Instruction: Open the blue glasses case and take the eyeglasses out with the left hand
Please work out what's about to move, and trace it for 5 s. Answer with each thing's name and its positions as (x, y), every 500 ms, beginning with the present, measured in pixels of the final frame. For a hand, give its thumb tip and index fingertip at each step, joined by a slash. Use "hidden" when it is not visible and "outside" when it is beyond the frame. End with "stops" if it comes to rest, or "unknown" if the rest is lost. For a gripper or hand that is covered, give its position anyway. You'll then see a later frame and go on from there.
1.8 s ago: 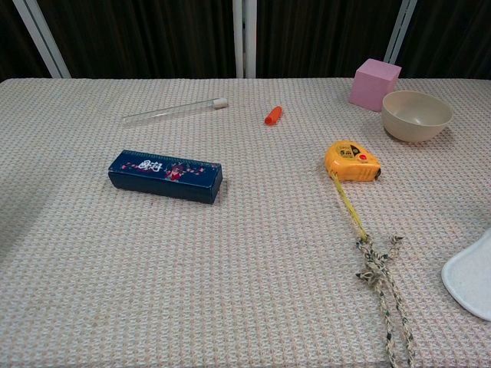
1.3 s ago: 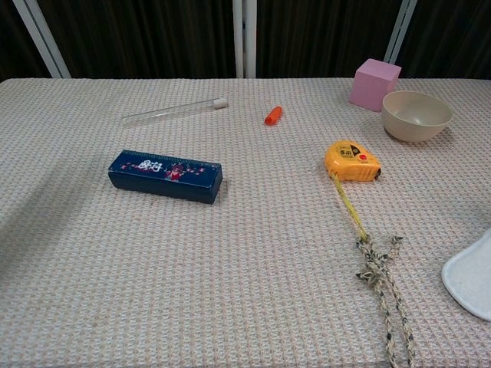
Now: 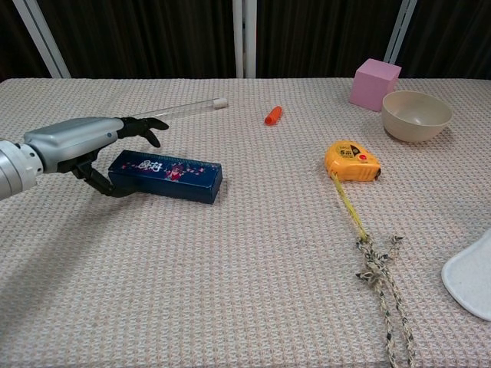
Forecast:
blue glasses case: (166, 176) (165, 176) (141, 171) (106, 178) (113, 202) (113, 202) (113, 202) (113, 202) (117, 200) (122, 198) (121, 192)
five-fingered robot hand: (136, 189)/(167, 127) (137, 185)/(166, 127) (114, 184)/(138, 123) (82, 194)/(94, 128) (86, 220)/(100, 148) (81, 211)/(100, 142) (85, 215)/(106, 148) (88, 216)/(107, 151) (91, 209)/(106, 148) (93, 198)/(105, 146) (93, 179)/(97, 141)

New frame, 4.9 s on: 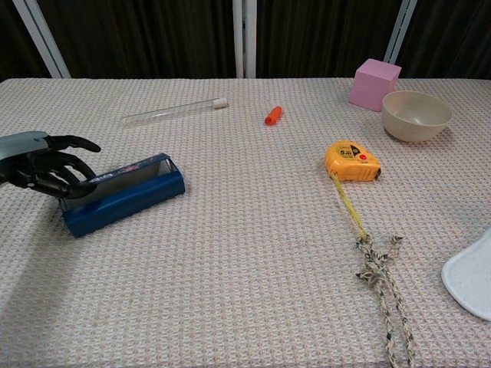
blue glasses case: (122, 195) (117, 182) (118, 183) (118, 184) (118, 184) (118, 184) (118, 184) (108, 183) (86, 183) (66, 186) (57, 192)
wire-frame eyeglasses: hidden hidden hidden hidden hidden hidden hidden hidden hidden (92, 178) (81, 176)
five-fingered robot hand: (96, 186)/(100, 149) (81, 154)/(87, 108) (77, 120)/(84, 61) (59, 147)/(83, 75) (49, 193)/(93, 125) (98, 227)/(153, 162) (149, 234)/(204, 172) (144, 210)/(192, 154) (127, 183)/(163, 132) (104, 166)/(134, 119) (77, 156)/(106, 115)

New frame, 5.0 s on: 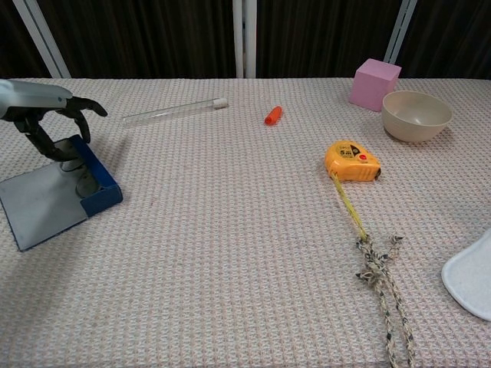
blue glasses case: (57, 192) (54, 213) (47, 230) (46, 238) (46, 238) (46, 238) (46, 238) (48, 235) (52, 231) (63, 224) (84, 210)
wire-frame eyeglasses: (81, 176) (66, 190) (49, 205) (44, 213) (44, 213) (44, 213) (44, 213) (47, 209) (53, 204) (64, 198) (83, 184)
five-fingered robot hand: (77, 156)/(106, 115) (54, 167)/(85, 134) (35, 181)/(70, 147) (36, 191)/(70, 153) (46, 196)/(64, 168) (46, 201)/(60, 173) (45, 201)/(61, 168) (49, 198)/(67, 166) (57, 194)/(74, 164) (68, 187)/(82, 158) (87, 171)/(97, 144)

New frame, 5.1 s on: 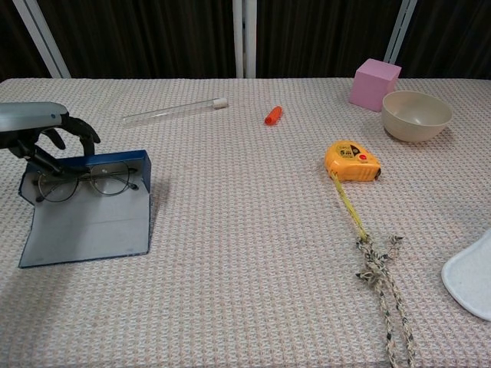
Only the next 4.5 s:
blue glasses case: (87, 208) (105, 194) (106, 184) (105, 183) (103, 188) stops
wire-frame eyeglasses: (86, 182) (100, 169) (99, 183) (87, 222) (86, 222) (86, 222) (86, 222) (86, 222) (80, 225) (73, 224)
five-fingered robot hand: (89, 169)/(99, 142) (103, 156)/(111, 125) (108, 147)/(121, 107) (107, 147)/(124, 98) (100, 158)/(120, 99) (87, 174)/(109, 122) (56, 223)/(83, 184) (75, 237)/(96, 204) (83, 234)/(102, 200) (83, 228)/(100, 196)

